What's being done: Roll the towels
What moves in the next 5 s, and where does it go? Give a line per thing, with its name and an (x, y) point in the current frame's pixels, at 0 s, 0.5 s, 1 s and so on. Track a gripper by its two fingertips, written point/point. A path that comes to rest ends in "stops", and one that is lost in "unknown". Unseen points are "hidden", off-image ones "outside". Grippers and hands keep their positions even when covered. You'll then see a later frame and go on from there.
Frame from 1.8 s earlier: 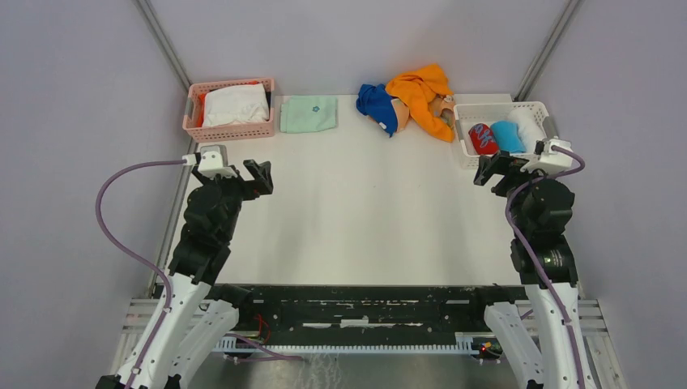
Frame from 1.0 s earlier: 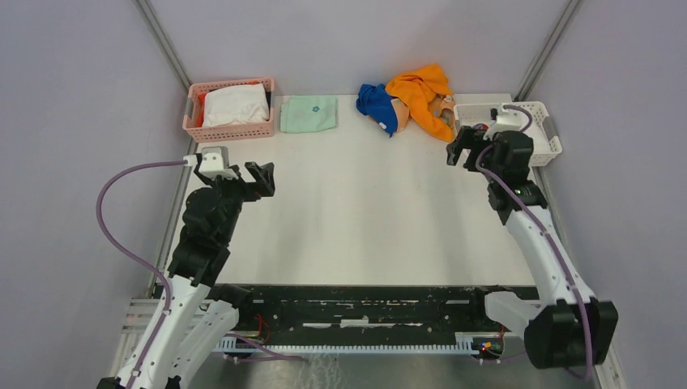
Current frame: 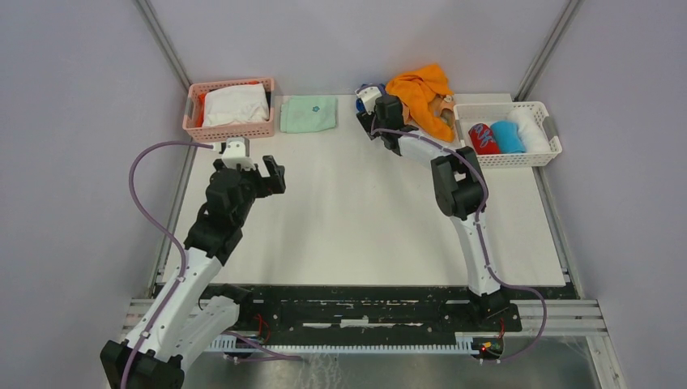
blue towel: (377, 107) (376, 102) (376, 97) (353, 147) (338, 189) (339, 189) (339, 189) (337, 189) (349, 190) (359, 191) (354, 198)
robot's left gripper: (251, 168)/(281, 166) (251, 168)/(281, 166) (249, 167)/(280, 165) (248, 165)/(279, 164) (279, 179)/(304, 179) (319, 189)/(343, 190) (330, 164)/(353, 171) (341, 165)/(360, 177) (348, 170)/(350, 171) (294, 165)/(294, 165) (276, 204)/(281, 201)
robot's right gripper: (373, 124)/(389, 113) (386, 114)/(390, 111) (383, 77)/(383, 77) (363, 53)/(363, 53) (381, 167)/(394, 161) (383, 186)/(401, 181) (362, 189)/(377, 186) (363, 186)/(363, 186) (369, 187)/(369, 187) (426, 186)/(427, 186) (410, 189)/(427, 188)

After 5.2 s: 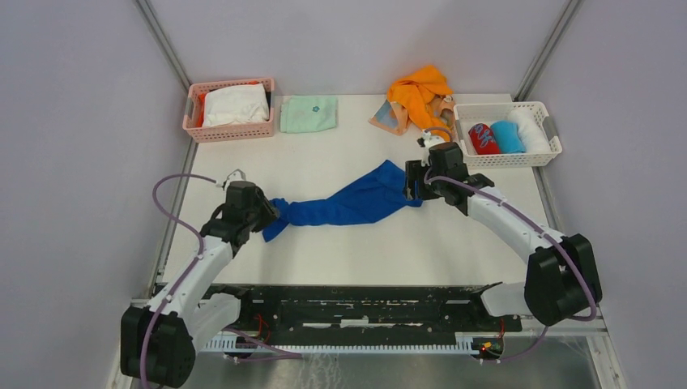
blue towel: (352, 201) (353, 201) (353, 202) (355, 202) (369, 171) (386, 180) (393, 189) (397, 196) (403, 197) (361, 121) (368, 164)
robot's left gripper: (269, 215)/(277, 210) (268, 203)/(283, 194) (289, 207)/(306, 201) (290, 224)/(306, 219) (290, 212)/(306, 206) (335, 168)/(353, 172) (385, 163)/(400, 173) (405, 163)/(417, 176) (407, 188)/(409, 190) (330, 90)/(330, 90) (312, 144)/(312, 144)
robot's right gripper: (403, 191)/(421, 189) (386, 189)/(399, 184) (375, 179)/(387, 172) (388, 172)/(388, 172) (410, 117)/(410, 117) (412, 134)/(412, 134) (415, 140)/(415, 140) (418, 146)/(418, 146) (434, 145)/(434, 145) (436, 130)/(436, 130) (435, 138)/(435, 138)

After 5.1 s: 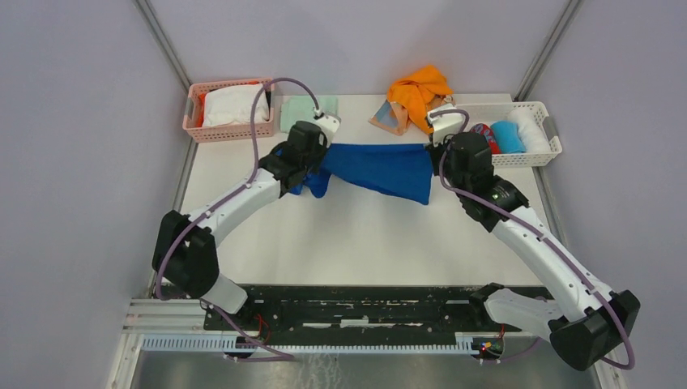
blue towel: (369, 170) (360, 190) (372, 205) (370, 205) (368, 205) (364, 206) (362, 207) stops
robot's left gripper: (314, 154)/(314, 154) (333, 200)/(340, 204) (281, 194)/(305, 193) (254, 198)/(269, 193) (263, 193)/(273, 189) (267, 190)/(267, 190) (250, 192)/(250, 192) (228, 193)/(228, 193) (234, 197)/(234, 197) stops
robot's right gripper: (435, 144)/(435, 144) (453, 177)/(453, 177) (451, 212)/(466, 214) (445, 217)/(470, 222) (444, 216)/(471, 221) (441, 221)/(470, 227) (445, 234)/(469, 242) (446, 233)/(464, 239) (447, 228)/(460, 233) (449, 246)/(456, 250) (449, 248)/(450, 248)

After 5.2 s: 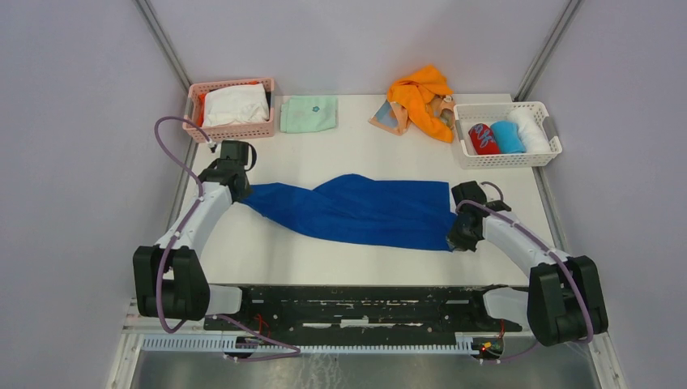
robot's left gripper: (236, 195)/(236, 195) (202, 139)/(202, 139) (174, 155)/(174, 155) (245, 169)/(245, 169) (251, 148)/(251, 148) (245, 182)/(245, 182) (244, 215)/(244, 215) (240, 220)/(247, 215) (260, 187)/(272, 181) (264, 196)/(273, 191) (263, 190)/(278, 183)
robot's right gripper: (453, 247)/(453, 247) (492, 183)/(492, 183) (516, 189)/(516, 189) (470, 176)/(470, 176) (474, 163)/(474, 163) (479, 192)/(479, 192) (478, 232)/(478, 232) (472, 229)/(482, 235) (462, 194)/(468, 197) (461, 190)/(467, 193) (468, 185)/(480, 192)

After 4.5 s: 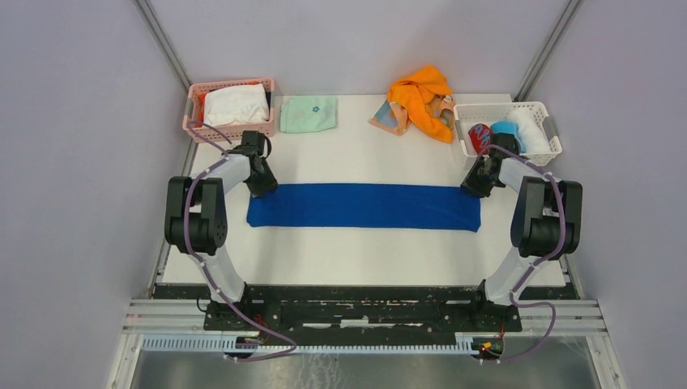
blue towel: (363, 206) (362, 206) (362, 206) (382, 208) (405, 208) (396, 208) (387, 208) (377, 208) (367, 208) stops
robot's left gripper: (264, 195)/(273, 191) (263, 189)/(278, 182) (247, 188)/(267, 182) (248, 188)/(268, 182) (276, 196)/(294, 190) (298, 207)/(311, 200) (308, 209)/(313, 206) (312, 209)/(315, 208) (312, 209)/(315, 208) (311, 209)/(314, 207) (290, 205)/(302, 201)
robot's right gripper: (462, 189)/(468, 193) (468, 186)/(480, 193) (463, 208)/(477, 214) (488, 212)/(488, 212) (494, 188)/(494, 188) (393, 180)/(393, 180) (355, 187)/(355, 187) (344, 191)/(344, 191) (333, 190)/(333, 190) (319, 202)/(327, 203) (361, 200)/(373, 201)

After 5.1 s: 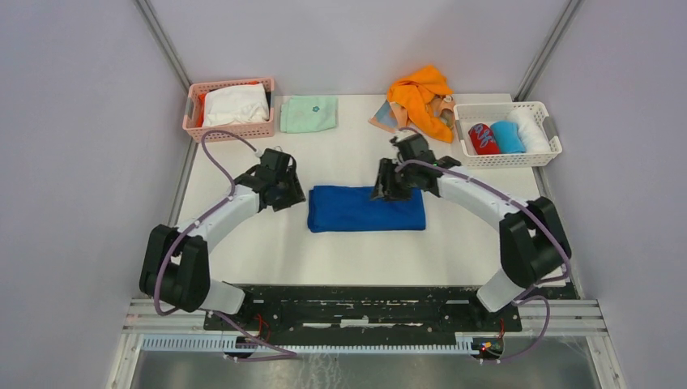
blue towel: (367, 208) (362, 210) (359, 211) (357, 212) (351, 212) (342, 209) (338, 208) (338, 206) (337, 204) stops
robot's left gripper: (292, 204)/(305, 199) (308, 215)/(316, 213) (289, 230)/(298, 228) (310, 192)/(317, 190) (300, 199)/(304, 197) (316, 162)/(330, 159) (325, 174)/(347, 177) (357, 231)/(370, 239) (350, 248)/(361, 254) (358, 238)/(373, 249) (354, 246)/(363, 255)
robot's right gripper: (369, 198)/(381, 200) (397, 207)/(408, 210) (401, 209)/(411, 212) (390, 184)/(398, 187) (397, 190)/(402, 193) (379, 225)/(386, 228) (385, 216)/(394, 216) (378, 218)/(384, 218) (379, 223)/(384, 224) (387, 213)/(399, 213) (393, 217)/(406, 217)

